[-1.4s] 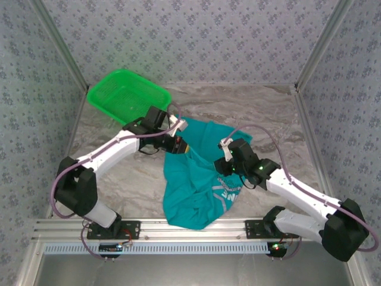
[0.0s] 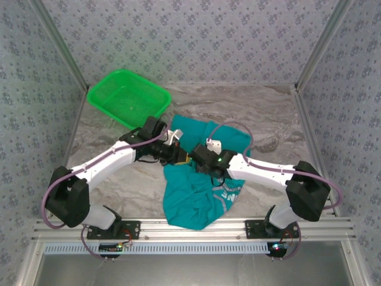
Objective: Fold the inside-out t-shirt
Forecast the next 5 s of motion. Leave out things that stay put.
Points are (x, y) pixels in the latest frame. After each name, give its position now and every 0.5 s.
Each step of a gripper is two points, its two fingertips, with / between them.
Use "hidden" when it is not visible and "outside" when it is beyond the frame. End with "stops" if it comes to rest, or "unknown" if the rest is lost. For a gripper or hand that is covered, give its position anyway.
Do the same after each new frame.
robot's left gripper: (189, 161)/(189, 161) (189, 158)/(189, 158) (184, 160)/(185, 160) (180, 157)/(181, 157) (180, 162)/(180, 162) (180, 164)/(180, 164) (180, 164)/(180, 164) (179, 165)/(179, 165) (176, 153)/(176, 153) (166, 145)/(167, 144) (157, 147)/(163, 146)
robot's right gripper: (202, 164)/(215, 165) (215, 170)/(218, 170) (214, 173)/(216, 173) (202, 189)/(208, 187) (197, 187)/(203, 181) (196, 188)/(200, 184) (187, 193)/(193, 186) (195, 190)/(198, 187) (188, 182)/(188, 182) (157, 186)/(158, 184) (193, 187)/(198, 182)

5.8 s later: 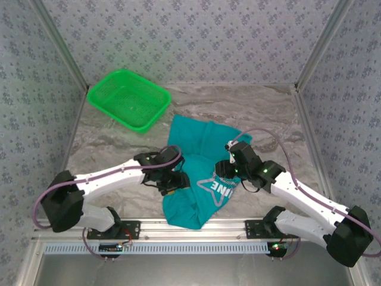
teal t-shirt: (201, 168) (201, 167) (201, 165) (197, 165) (196, 165) (195, 165) (195, 165) (196, 157) (197, 146) (198, 136) (207, 144)
robot's left gripper: (174, 192)/(187, 187) (183, 185)/(183, 185) (166, 159)/(167, 159) (153, 158)/(153, 158) (143, 194)/(154, 185) (137, 182)/(149, 168) (145, 175)/(150, 170) (148, 172)/(153, 168) (146, 139)/(147, 139) (167, 116)/(167, 116) (152, 110)/(152, 111)
robot's right gripper: (217, 168)/(226, 166) (218, 169)/(227, 167) (194, 197)/(205, 189) (196, 200)/(206, 193) (211, 142)/(224, 141) (199, 131)/(211, 129) (203, 125)/(215, 126) (207, 126)/(212, 127) (227, 117)/(227, 117) (289, 101)/(289, 101) (326, 118)/(327, 119)

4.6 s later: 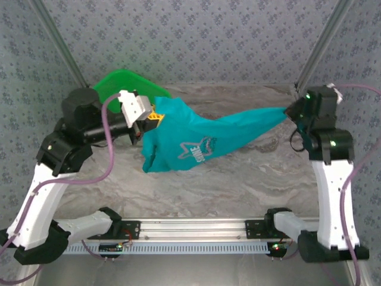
teal t-shirt: (199, 136) (210, 145) (199, 133) (216, 144) (221, 160) (224, 162) (224, 162) (223, 162) (223, 163) (224, 165) (224, 167)
robot's left gripper: (164, 114)/(164, 114) (151, 97)/(152, 98) (152, 93)/(152, 93) (146, 107)/(146, 107) (179, 81)/(180, 81) (177, 88)/(185, 95) (189, 129)/(199, 135) (159, 161)/(168, 163) (165, 157)/(176, 162) (191, 194)/(193, 211) (186, 202)/(185, 216)
robot's right gripper: (300, 106)/(300, 106) (324, 112)/(324, 112) (339, 103)/(339, 103) (356, 116)/(356, 116) (306, 116)/(306, 117) (279, 114)/(286, 118) (267, 142)/(276, 147) (265, 171)/(273, 177) (271, 162)/(282, 172) (281, 188)/(287, 203) (285, 199)/(285, 200)

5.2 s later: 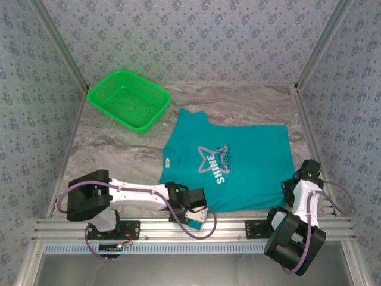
teal t-shirt: (224, 168) (226, 168) (227, 167) (234, 181) (239, 189) (235, 164) (233, 156) (231, 155) (226, 156) stops
robot's left gripper: (184, 213)/(183, 214) (185, 205)/(180, 220) (185, 214)/(185, 214) (182, 190)/(182, 191) (176, 146)/(176, 147) (179, 106)/(179, 107) (178, 92)/(185, 96) (187, 156)/(194, 160) (168, 160)/(175, 164) (193, 188)/(196, 199) (187, 199)/(189, 209)
robot's right gripper: (287, 197)/(288, 197) (295, 189)/(295, 190) (296, 190)/(296, 190) (328, 167)/(328, 167) (339, 148)/(339, 149) (290, 127)/(290, 128) (291, 121)/(295, 130) (286, 170)/(292, 178) (283, 171)/(289, 180) (291, 179)/(298, 194) (286, 184)/(291, 196)

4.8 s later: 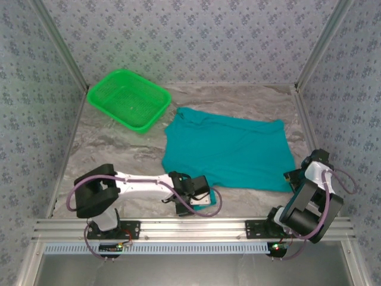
teal t-shirt: (224, 156) (226, 159) (225, 171) (228, 165) (228, 160) (227, 160) (227, 160) (227, 160) (231, 164) (233, 169) (230, 171)
robot's left gripper: (186, 199)/(187, 211) (188, 207)/(188, 208) (189, 212)/(189, 213) (192, 173)/(192, 174) (185, 155)/(187, 159) (176, 185)/(183, 190) (184, 187)/(191, 191) (187, 192)/(191, 195) (180, 191)/(181, 192) (181, 214)/(182, 220) (170, 176)/(176, 177)
robot's right gripper: (287, 182)/(294, 196) (291, 193)/(292, 193) (305, 192)/(305, 192) (302, 174)/(302, 174) (294, 159)/(294, 160) (290, 155)/(298, 165) (286, 173)/(294, 183) (287, 174)/(292, 181) (295, 179)/(295, 179) (294, 171)/(301, 178) (219, 165)/(227, 165)

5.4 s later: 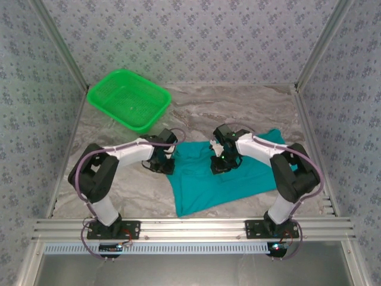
teal t-shirt: (229, 171) (225, 168) (223, 166) (223, 166) (223, 166) (223, 166) (223, 166) stops
robot's left gripper: (167, 172)/(170, 173) (158, 161)/(164, 163) (179, 138)/(183, 144) (175, 138)/(177, 145) (173, 140)/(174, 147) (169, 142)/(169, 144) (171, 135)/(171, 135) (169, 124)/(169, 124) (171, 122)/(171, 122) (170, 123)/(170, 123) (178, 140)/(178, 141)
robot's right gripper: (214, 173)/(216, 173) (233, 148)/(243, 151) (265, 145)/(272, 152) (263, 145)/(269, 152) (266, 142)/(273, 150) (267, 142)/(274, 149) (272, 142)/(272, 143) (271, 136)/(275, 141) (267, 139)/(268, 140) (272, 129)/(272, 129) (277, 132)/(277, 133)

